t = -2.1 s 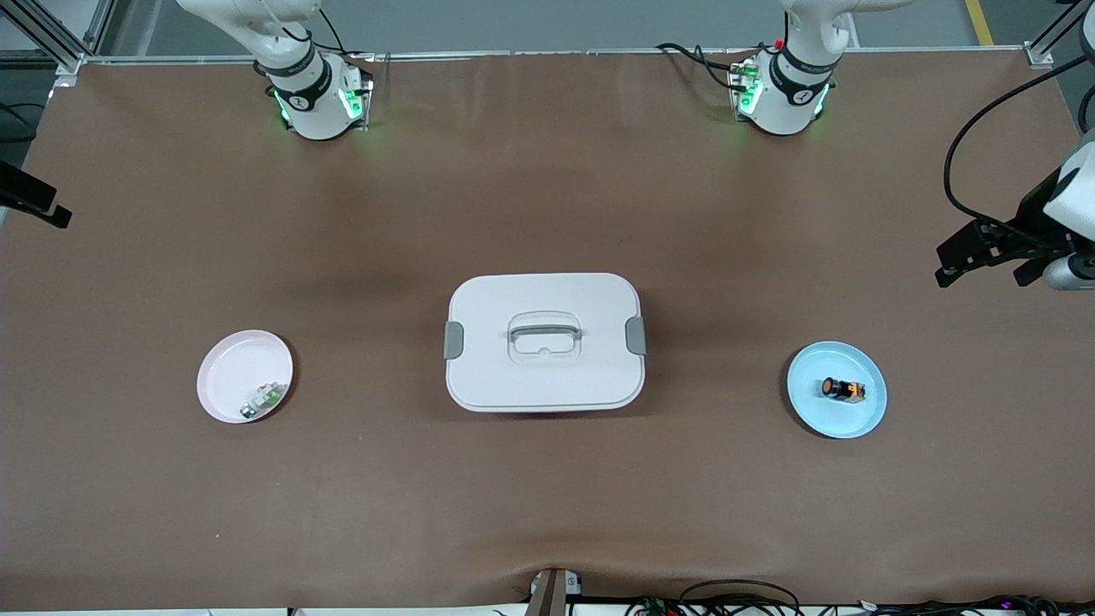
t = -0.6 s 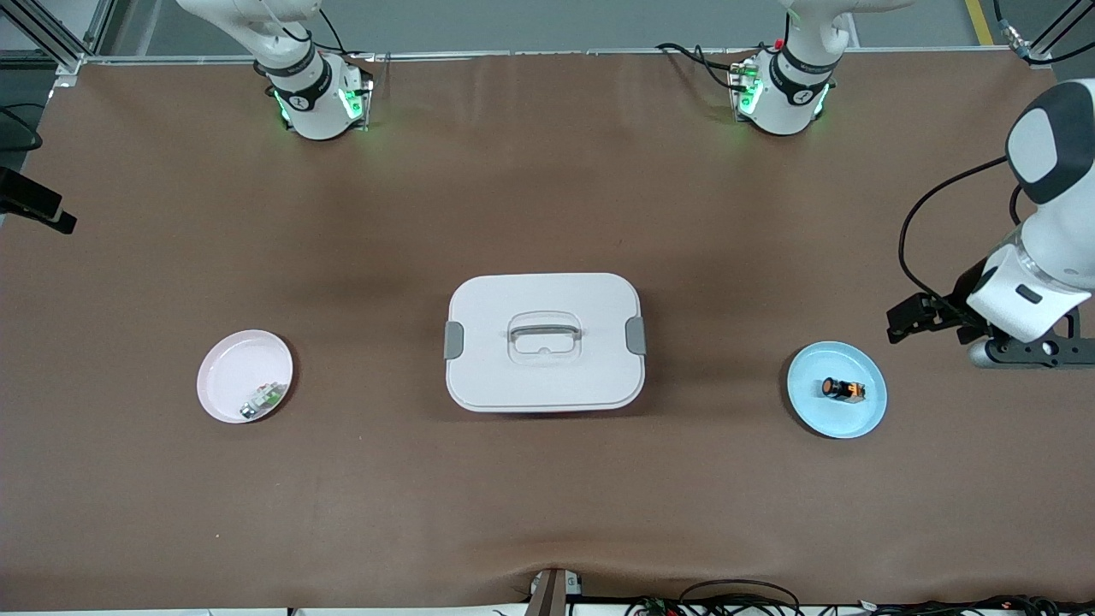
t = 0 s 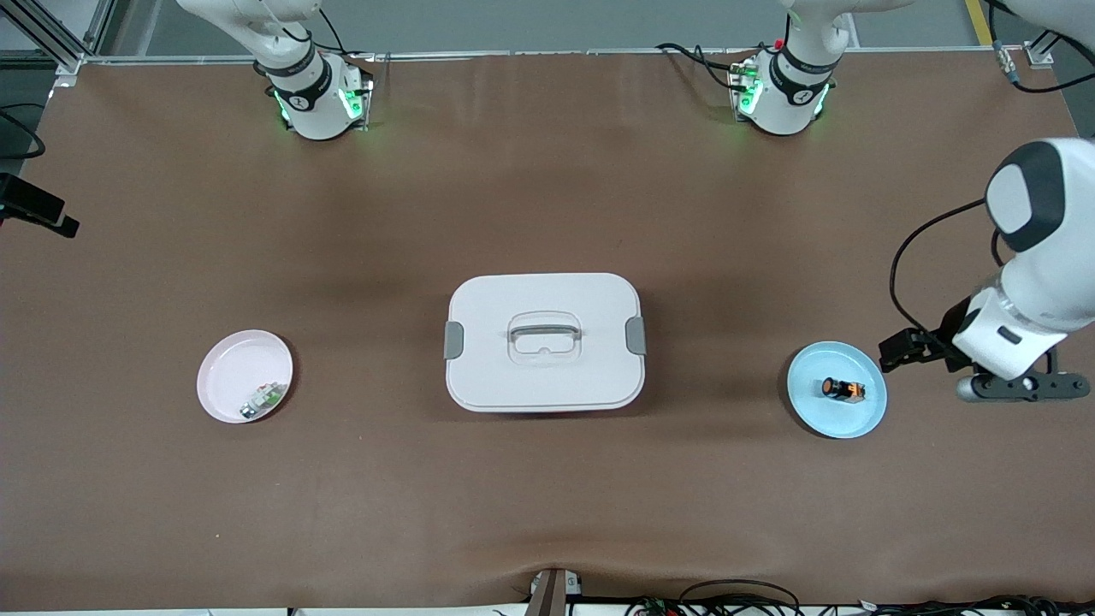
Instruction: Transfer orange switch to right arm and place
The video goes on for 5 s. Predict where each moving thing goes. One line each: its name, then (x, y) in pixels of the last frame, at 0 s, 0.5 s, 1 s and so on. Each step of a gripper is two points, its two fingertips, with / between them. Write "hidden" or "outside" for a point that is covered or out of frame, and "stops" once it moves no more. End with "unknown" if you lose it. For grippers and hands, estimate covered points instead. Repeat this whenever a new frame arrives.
robot's left gripper: (884, 367)/(944, 366) (850, 386)/(904, 388) (839, 386)/(890, 395) (844, 381)/(893, 390) (839, 378)/(885, 386) (831, 381)/(876, 387) (827, 385)/(870, 391) (823, 388)/(866, 394) (822, 390)/(861, 395) (824, 393)/(856, 396) (829, 391)/(861, 387)

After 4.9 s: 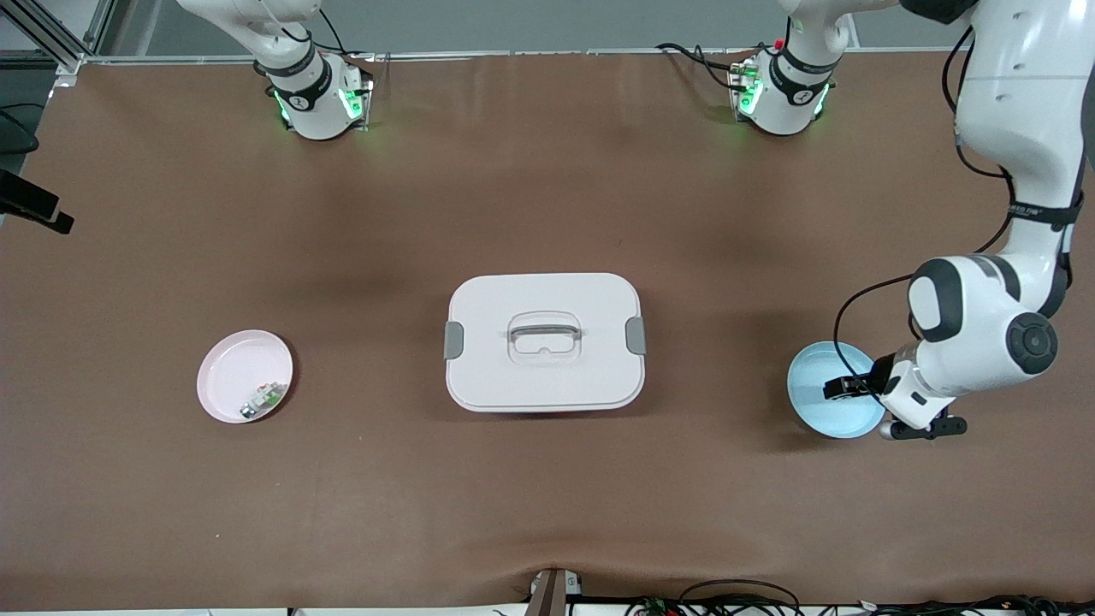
orange and black switch: (843, 390) (862, 344) (835, 292) (731, 253) (617, 216) (530, 203) (480, 222) (452, 234) stops
robot's left gripper: (827, 394)/(860, 391) (848, 348)/(877, 332) (819, 306)/(841, 281) (738, 257)/(755, 223) (611, 227)/(625, 186) (512, 240)/(515, 194) (465, 259)/(462, 216) (449, 264)/(448, 225) stops
robot's right gripper: outside/(68, 227) outside/(68, 227) outside/(68, 227) outside/(53, 230) outside/(63, 235) (33, 258)/(91, 255) (123, 274)/(163, 261) (192, 275)/(226, 260) (272, 268)/(306, 251) (324, 253)/(358, 236) (373, 246)/(406, 229)

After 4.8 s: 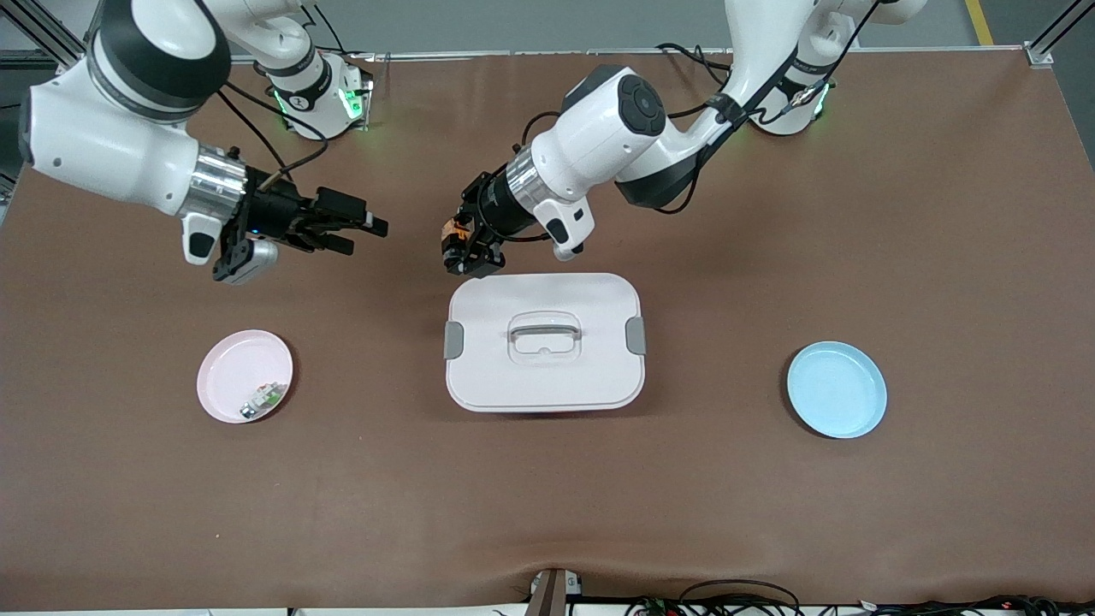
orange and black switch: (455, 240) (455, 241) (455, 241) (455, 241) (455, 242) (455, 244) (454, 246) (452, 249) (450, 252) (370, 268) (299, 286)
robot's left gripper: (452, 269)/(450, 230) (452, 270)/(451, 231) (452, 270)/(450, 231) (452, 270)/(450, 231) (452, 270)/(450, 231) (452, 270)/(450, 231) (452, 270)/(450, 231) (452, 273)/(451, 228) (453, 276)/(451, 224) (466, 290)/(462, 237) (513, 294)/(521, 243)
robot's right gripper: (354, 247)/(386, 230) (397, 244)/(432, 228) (420, 254)/(458, 240) (433, 258)/(471, 245) (436, 256)/(473, 246) (452, 254)/(474, 247) (457, 254)/(473, 248) (457, 253)/(474, 248) (449, 254)/(467, 248) (368, 270)/(388, 259) (292, 296)/(310, 280)

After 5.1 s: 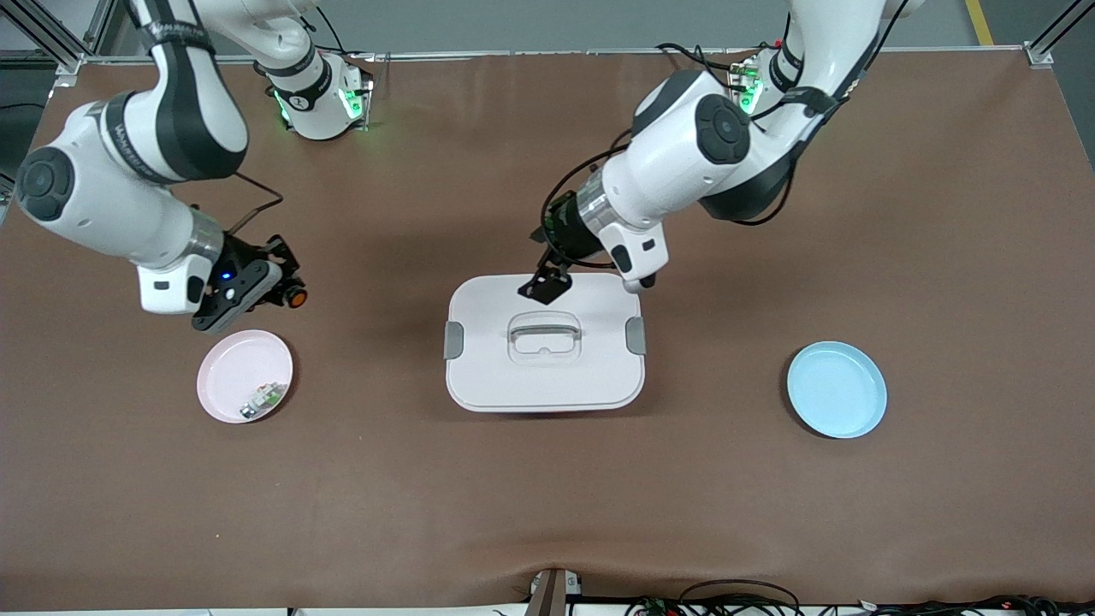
orange and black switch: (289, 289) (243, 325) (226, 358) (217, 371) (220, 377) (226, 380) (231, 381) stops
robot's left gripper: (522, 292)/(533, 241) (610, 300)/(634, 255) (699, 333)/(735, 294) (804, 350)/(849, 320) (870, 344)/(925, 332) (931, 333)/(993, 331) (922, 305)/(986, 304) stops
robot's right gripper: (282, 300)/(300, 284) (231, 337)/(247, 318) (215, 371)/(229, 352) (207, 385)/(221, 366) (211, 391)/(224, 373) (217, 393)/(229, 376) (223, 392)/(235, 375) (230, 393)/(242, 376) (230, 393)/(242, 376) (225, 401)/(249, 366) (214, 401)/(241, 361)

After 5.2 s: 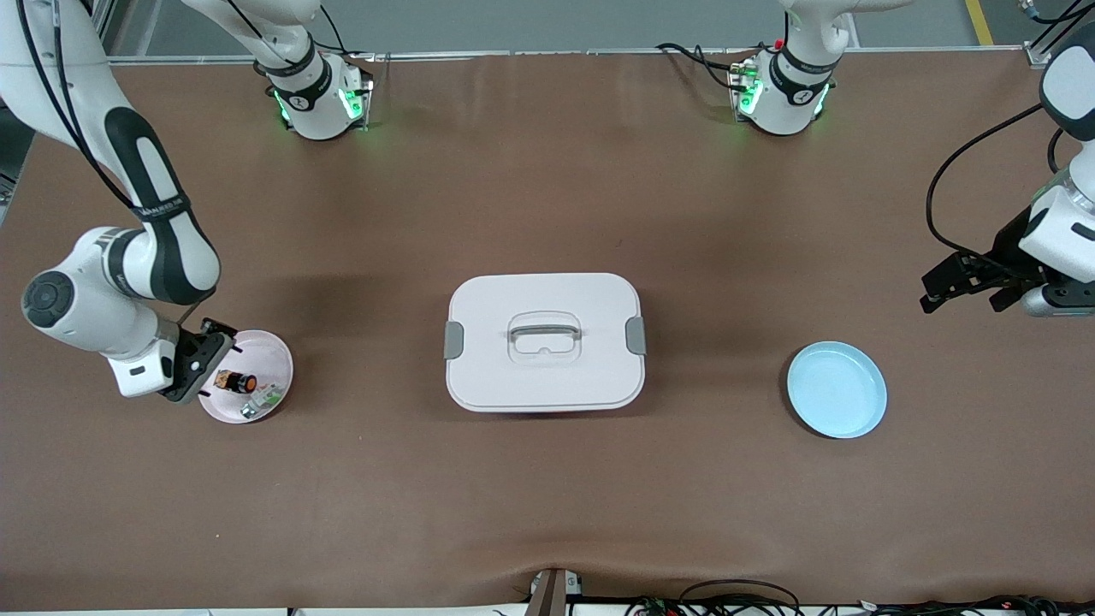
robot's left gripper: (926, 308)/(990, 307) (925, 309)/(988, 307) (933, 309)/(996, 307) (941, 278)/(1007, 276) (929, 232)/(998, 233) stops
robot's right gripper: (204, 392)/(234, 351) (164, 367)/(200, 327) (112, 345)/(162, 315) (74, 305)/(134, 286) (54, 273)/(117, 259) (5, 246)/(76, 234) (36, 237)/(110, 232) (32, 234)/(105, 230) (39, 226)/(112, 223) (26, 225)/(97, 224) (23, 226)/(94, 226)

